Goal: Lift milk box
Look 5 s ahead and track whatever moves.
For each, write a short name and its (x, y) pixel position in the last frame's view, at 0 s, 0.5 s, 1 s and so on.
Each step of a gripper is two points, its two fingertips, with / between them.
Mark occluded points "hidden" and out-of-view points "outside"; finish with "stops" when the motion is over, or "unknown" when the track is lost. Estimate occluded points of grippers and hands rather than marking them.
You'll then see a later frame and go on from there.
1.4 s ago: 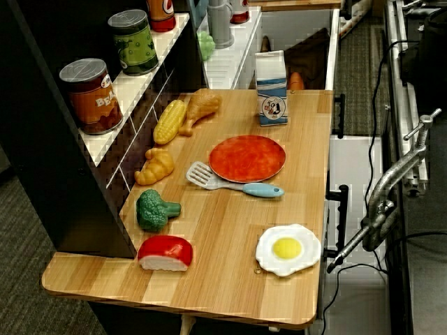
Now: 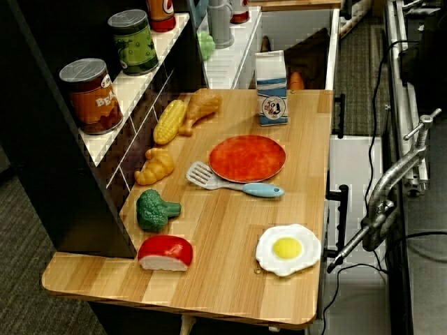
black robot gripper: outside outside outside (286, 23)/(279, 9) (282, 31)/(273, 16) (278, 40)/(268, 25) (280, 47)/(270, 31) (279, 58)/(269, 40) (279, 69)/(268, 49) (280, 76)/(270, 56) (282, 79)/(272, 60)

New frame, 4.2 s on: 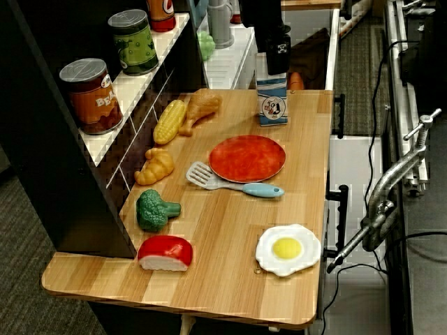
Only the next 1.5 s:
black robot gripper: (279, 73)/(268, 53) (281, 77)/(270, 57) (283, 81)/(273, 62) (284, 84)/(275, 65)

